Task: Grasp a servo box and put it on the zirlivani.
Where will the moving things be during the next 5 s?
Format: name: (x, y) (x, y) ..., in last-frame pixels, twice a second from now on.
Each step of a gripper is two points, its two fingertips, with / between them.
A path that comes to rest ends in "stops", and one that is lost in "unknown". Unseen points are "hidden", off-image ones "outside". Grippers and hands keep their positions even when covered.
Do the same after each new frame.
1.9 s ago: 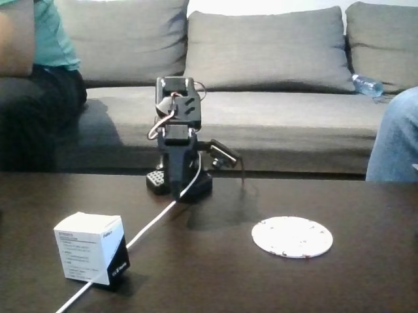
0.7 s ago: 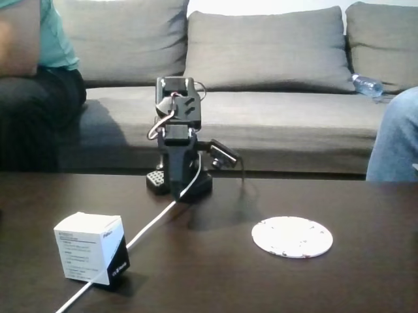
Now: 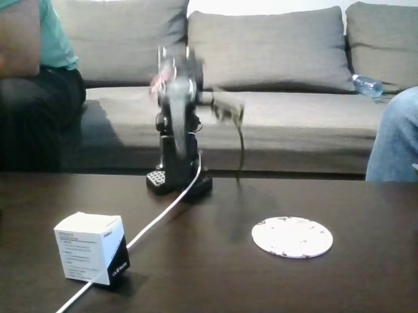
white and black servo box: (92, 248) (92, 248) (92, 248) (92, 248) (92, 248) (92, 248) (92, 248) (103, 228) (130, 176) (245, 165) (282, 180)
gripper: (180, 159)/(179, 152) (151, 152)/(138, 154) (90, 185)/(67, 190) (90, 188)/(59, 199) (103, 199)/(71, 221) (101, 209)/(67, 230) (97, 232)/(63, 256) (96, 237)/(77, 251) (117, 179)/(103, 184) (239, 167)/(250, 172) (269, 172)/(286, 178)

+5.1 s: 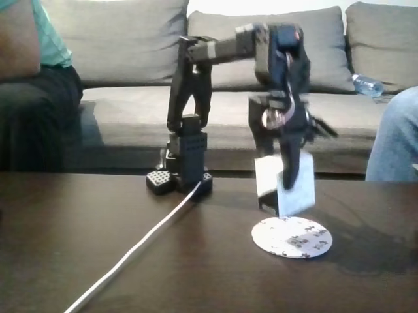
white and black servo box: (285, 184) (293, 194) (300, 203) (303, 210) stops
gripper: (270, 182)/(286, 190) (284, 193)/(303, 202) (283, 199)/(301, 209) (283, 199)/(308, 212) (283, 198)/(314, 215) (291, 160)/(325, 166) (190, 179)/(190, 180) (185, 209)/(185, 209) (181, 199)/(181, 199) stops

